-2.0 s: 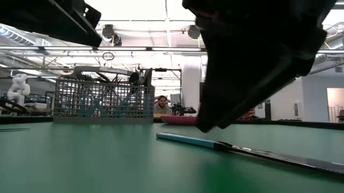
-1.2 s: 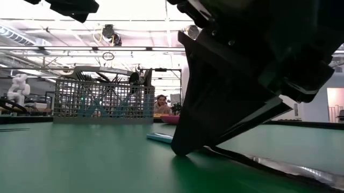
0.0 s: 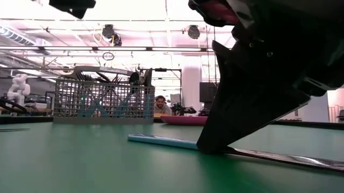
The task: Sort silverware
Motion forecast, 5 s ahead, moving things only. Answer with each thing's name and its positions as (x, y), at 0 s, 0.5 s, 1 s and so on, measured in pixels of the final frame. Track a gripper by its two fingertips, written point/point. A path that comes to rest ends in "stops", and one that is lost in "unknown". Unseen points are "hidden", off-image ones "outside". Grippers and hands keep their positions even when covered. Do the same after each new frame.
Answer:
blue-handled table knife: (235, 152) (236, 101) (212, 68) (182, 39) (144, 28) (129, 33) (124, 39) (122, 37) (130, 30) (124, 12) (107, 6)
robot's left gripper: (95, 6)/outside outside (111, 26)/(102, 18) (119, 47)/(110, 33) (90, 45)/(88, 24) (91, 50)/(90, 29) (83, 41)/(81, 19) (82, 36)/(80, 22) (96, 39)/(96, 36) (148, 6)/(147, 4) outside
robot's right gripper: (230, 169)/(230, 168) (200, 99)/(201, 99) (188, 48)/(188, 48) (159, 42)/(159, 42) (134, 27)/(134, 27) (120, 30)/(120, 30) (118, 38)/(118, 38) (115, 35)/(115, 35) (122, 23)/(125, 25) outside (197, 49)/(198, 61)

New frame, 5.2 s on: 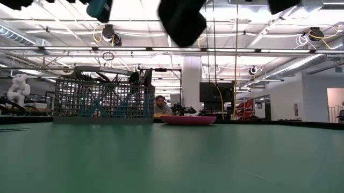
blue-handled table knife: (97, 7) (98, 11) (107, 14) (120, 17) (124, 21) (129, 26) (133, 31) (135, 29) (137, 28) (139, 26) (144, 41)
robot's left gripper: outside outside outside outside (147, 7)/outside (160, 15)/(158, 7) (151, 3)/outside (149, 0)/outside (151, 7)/(150, 6) (147, 16)/(147, 16) (146, 43)/(147, 43)
robot's right gripper: outside outside outside outside outside outside outside outside outside outside outside/(180, 5)

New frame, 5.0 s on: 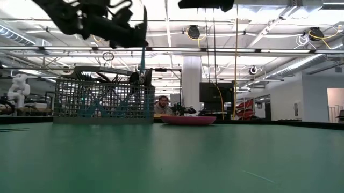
blue-handled table knife: (144, 41) (145, 59) (146, 77) (147, 91) stops
robot's left gripper: (146, 43)/(147, 43) (154, 60)/(154, 60) (152, 71)/(154, 70) (148, 67)/(150, 67) (133, 47)/(134, 45) (53, 59)/(53, 55) outside outside outside outside outside
robot's right gripper: outside/(180, 5) (181, 25)/(187, 31) (182, 24)/(187, 31) (181, 24)/(187, 31) (181, 22)/(186, 29) (179, 23)/(185, 30) (175, 23)/(182, 29) (171, 15)/(176, 22) (171, 16)/(177, 23) stops

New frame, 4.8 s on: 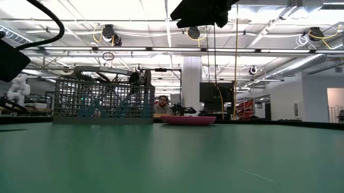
blue-handled table knife: (11, 130) (13, 130) (25, 131) (38, 131) (43, 131) (43, 131) (46, 132) (52, 132) stops
robot's left gripper: outside outside outside (39, 90)/(39, 89) (9, 113)/(8, 111) (9, 133)/(7, 134) (14, 138)/(12, 139) (20, 134)/(20, 134) (51, 100)/(51, 100) (34, 116)/(30, 114) (24, 129)/(20, 129)
robot's right gripper: (172, 18)/(178, 25) (172, 18)/(178, 25) (172, 18)/(178, 25) (175, 23)/(180, 30) (175, 22)/(180, 30) (175, 22)/(180, 30) (175, 22)/(180, 30) (175, 22)/(180, 30) (176, 25)/(182, 32) stops

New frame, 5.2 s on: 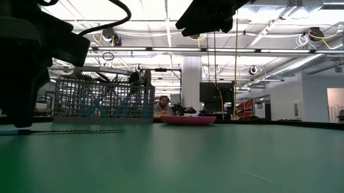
blue-handled table knife: (54, 131) (55, 132) (55, 132) (56, 132) (58, 132) (58, 133) (58, 133) (58, 133) (59, 133) (60, 132) (62, 123)
robot's left gripper: (27, 129)/(22, 129) (19, 142)/(13, 145) (15, 144)/(13, 145) (38, 119)/(38, 119) (35, 109)/(34, 108) (19, 133)/(9, 134) (20, 143)/(9, 147) (15, 146)/(12, 147) (15, 146)/(12, 147) (19, 138)/(17, 139) (23, 134)/(21, 134)

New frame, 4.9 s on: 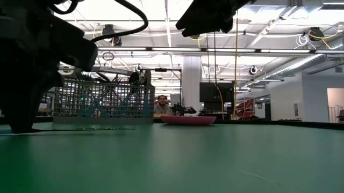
blue-handled table knife: (61, 130) (69, 98) (110, 40) (140, 29) (148, 43) (153, 57) (153, 64) (152, 68) (148, 91) stops
robot's left gripper: (23, 134)/(21, 134) (48, 104)/(47, 103) (116, 37)/(116, 36) (139, 32)/(140, 31) (147, 45)/(148, 44) (152, 58)/(153, 58) (153, 67)/(154, 67) (153, 68)/(154, 68) (151, 68)/(155, 68) (152, 48)/(156, 46) outside
robot's right gripper: (178, 27)/(183, 34) (178, 27)/(183, 34) (178, 27)/(183, 35) (178, 28)/(183, 35) (179, 30)/(184, 36) (180, 31)/(185, 37) (181, 33)/(186, 39) (182, 34)/(187, 40) (182, 34)/(187, 40) (181, 33)/(186, 39) (171, 11)/(176, 23)

